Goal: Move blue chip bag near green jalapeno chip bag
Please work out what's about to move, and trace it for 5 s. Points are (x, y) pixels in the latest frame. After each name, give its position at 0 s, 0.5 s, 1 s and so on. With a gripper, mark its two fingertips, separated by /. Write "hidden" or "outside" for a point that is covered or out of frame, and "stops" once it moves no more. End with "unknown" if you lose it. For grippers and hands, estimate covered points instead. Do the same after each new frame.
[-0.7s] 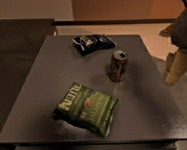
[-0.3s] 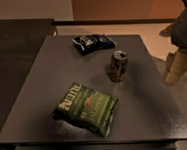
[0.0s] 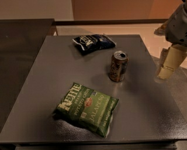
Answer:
robot gripper: (159, 81)/(155, 33) (144, 65)/(146, 25) (130, 56)/(135, 22) (117, 49)/(123, 22) (104, 42)/(112, 21) (97, 45)/(105, 25) (93, 50)/(101, 30) (89, 55)/(97, 34) (87, 57)/(96, 36) (88, 57)/(95, 39) (91, 52)/(93, 45)

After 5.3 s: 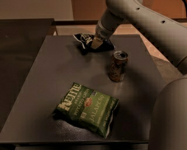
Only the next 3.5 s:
blue chip bag: (94, 42) (92, 41) (87, 41) (78, 46) (67, 57) (61, 65) (57, 78) (53, 92)
robot gripper: (93, 48)/(94, 42) (93, 44)/(94, 39) (91, 44)/(91, 39) (85, 48)/(85, 42) (76, 58)/(75, 52) (70, 66)/(69, 59) (72, 76)/(66, 46) (75, 86)/(63, 32)

